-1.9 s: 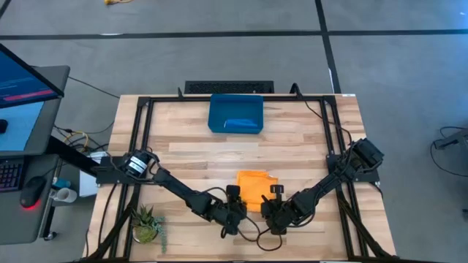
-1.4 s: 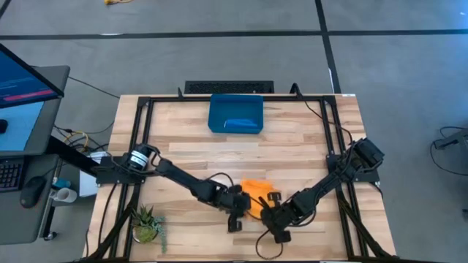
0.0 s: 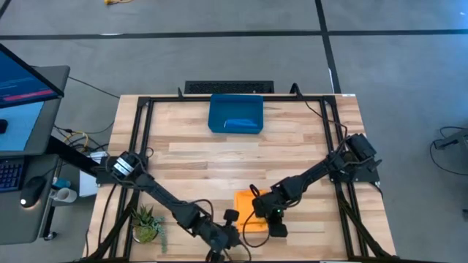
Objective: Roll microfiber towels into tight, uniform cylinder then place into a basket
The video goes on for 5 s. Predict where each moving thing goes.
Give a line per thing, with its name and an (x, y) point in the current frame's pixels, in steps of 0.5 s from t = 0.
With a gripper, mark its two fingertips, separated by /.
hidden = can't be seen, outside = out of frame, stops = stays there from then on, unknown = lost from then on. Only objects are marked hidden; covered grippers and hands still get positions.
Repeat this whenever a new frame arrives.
orange microfiber towel: (252, 211) (253, 211) (256, 209) (256, 207) (256, 205) (256, 204) (257, 203) (257, 202) (255, 200) stops
robot's left gripper: (242, 242)/(242, 242) (246, 230)/(246, 230) (247, 223)/(247, 223) (244, 220)/(244, 220) (246, 217)/(246, 217) (246, 217)/(246, 217) (246, 217)/(246, 217) (246, 218)/(246, 218) (245, 218)/(245, 218) (244, 215)/(244, 215) (246, 216)/(246, 224)
robot's right gripper: (269, 227)/(269, 226) (271, 227)/(271, 226) (272, 227)/(272, 226) (274, 229)/(273, 223) (280, 219)/(278, 212) (278, 223)/(277, 216) (272, 224)/(270, 217) (270, 216)/(269, 209) (268, 209)/(268, 208) stops

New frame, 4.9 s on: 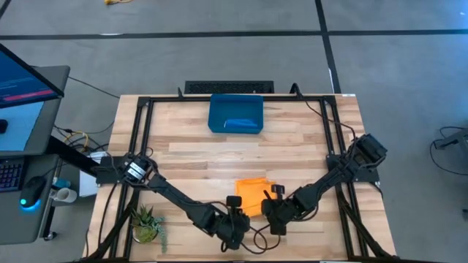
orange microfiber towel: (255, 197) (256, 196) (260, 197) (257, 204) (254, 211) (252, 216) (254, 214) (254, 213) stops
robot's left gripper: (246, 218)/(246, 224) (246, 208)/(245, 216) (243, 209)/(243, 210) (240, 245)/(240, 246) (238, 249)/(238, 253) (235, 244)/(235, 248) (246, 230)/(246, 231) (243, 222)/(243, 223) (241, 219)/(241, 220) stops
robot's right gripper: (267, 210)/(267, 210) (267, 211)/(267, 211) (270, 217)/(270, 216) (272, 240)/(272, 239) (269, 229)/(269, 228) (267, 226)/(267, 225) (266, 226)/(266, 225) (266, 226)/(266, 225) (265, 227)/(266, 223) (268, 218)/(269, 211) (275, 235)/(271, 226)

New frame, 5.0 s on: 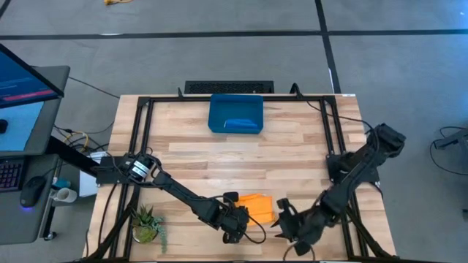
robot's left gripper: (240, 216)/(240, 217) (240, 216)/(240, 217) (240, 216)/(240, 217) (240, 211)/(240, 211) (243, 214)/(243, 215) (244, 218)/(244, 219) (242, 218)/(242, 219) (241, 217)/(241, 219) (244, 222)/(243, 229) (240, 215)/(239, 221) (236, 207)/(236, 213)
robot's right gripper: (275, 235)/(271, 226) (264, 227)/(262, 218) (263, 220)/(262, 211) stops

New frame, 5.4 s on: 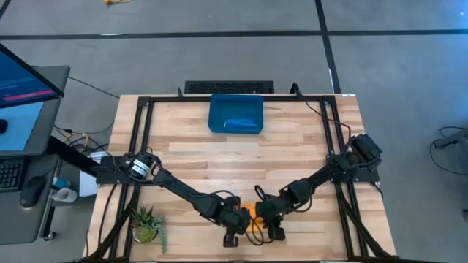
orange microfiber towel: (253, 217) (252, 232) (251, 230) (251, 228) (250, 226) (251, 224) (254, 219) (256, 215) (256, 214) (254, 214) (252, 214)
robot's left gripper: (236, 227)/(236, 228) (235, 244)/(235, 245) (234, 238)/(234, 243) (231, 229)/(231, 234) (246, 234)/(245, 239) (242, 226)/(242, 231) (241, 219)/(241, 224) (241, 215)/(242, 219) stops
robot's right gripper: (266, 229)/(266, 227) (267, 241)/(267, 239) (264, 230)/(264, 229) (263, 228)/(264, 226) (263, 228)/(263, 226) (262, 228)/(263, 226) (263, 229)/(264, 225) (277, 217)/(277, 212) (276, 230)/(274, 224) (267, 233)/(263, 226) (265, 222)/(261, 214)

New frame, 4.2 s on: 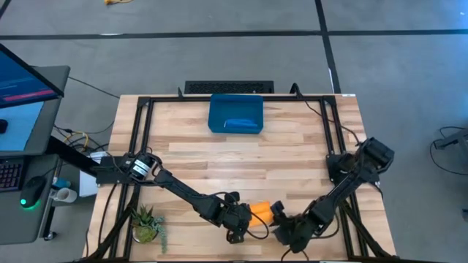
orange microfiber towel: (256, 214) (253, 214) (251, 213) (248, 213) (246, 210) (246, 209) (249, 223) (248, 228) (248, 224) (249, 221) (251, 221)
robot's left gripper: (241, 214)/(242, 219) (241, 214)/(242, 220) (241, 215)/(242, 221) (237, 212)/(237, 219) (237, 211)/(236, 219) (235, 207)/(234, 216) (234, 228)/(234, 229) (230, 235)/(230, 240) (227, 230)/(227, 233) (232, 231)/(232, 234) (241, 228)/(240, 231)
robot's right gripper: (273, 231)/(270, 225) (267, 228)/(263, 220) (264, 219)/(262, 212) (263, 217)/(261, 210) (261, 216)/(260, 209) (261, 216)/(260, 209) (266, 232)/(265, 230) (265, 230)/(265, 229) (260, 222)/(261, 221) stops

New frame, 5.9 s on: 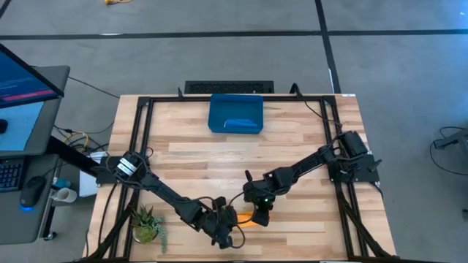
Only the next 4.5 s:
orange microfiber towel: (252, 219) (251, 217) (249, 216) (249, 214) (251, 213) (246, 209) (241, 206) (241, 202) (244, 198) (242, 182)
robot's left gripper: (233, 223)/(233, 225) (233, 219)/(233, 219) (233, 218)/(233, 218) (233, 217)/(233, 217) (233, 217)/(233, 217) (233, 216)/(233, 217) (232, 215)/(232, 216) (213, 212)/(213, 213) (198, 207)/(198, 208) (187, 194)/(187, 195)
robot's right gripper: (259, 221)/(260, 217) (266, 217)/(267, 210) (267, 219)/(265, 210) (260, 228)/(256, 221) (255, 222)/(250, 214) (252, 213)/(249, 203) (252, 206)/(249, 197) (252, 201)/(251, 195) (252, 199)/(252, 198) (251, 183)/(251, 182)

